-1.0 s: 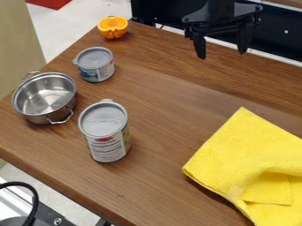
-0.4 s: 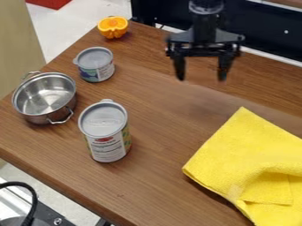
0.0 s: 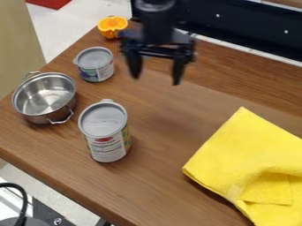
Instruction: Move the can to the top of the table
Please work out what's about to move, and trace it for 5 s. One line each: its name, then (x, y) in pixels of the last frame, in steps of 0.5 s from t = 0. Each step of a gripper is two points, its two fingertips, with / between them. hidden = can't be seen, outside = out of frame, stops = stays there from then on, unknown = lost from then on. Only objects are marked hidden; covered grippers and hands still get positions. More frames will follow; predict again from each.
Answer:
tall can with grey lid: (105, 131) (105, 131) (105, 131) (105, 131) (109, 128) (121, 119) (147, 99) (173, 76) (184, 57) (185, 46) (184, 42)
black robot gripper: (135, 78)/(176, 85) (89, 83)/(126, 90) (52, 105)/(89, 113) (48, 127)/(86, 137) (66, 141)/(103, 150) (89, 136)/(127, 145) (118, 112)/(154, 119) (147, 89)/(181, 95) (163, 71)/(196, 73) (168, 63)/(201, 60) (166, 60)/(200, 56)

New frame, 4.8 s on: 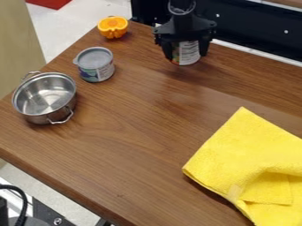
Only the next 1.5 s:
black robot gripper: (170, 60)/(203, 56) (160, 60)/(194, 58) (149, 61)/(184, 59) (141, 61)/(176, 61)

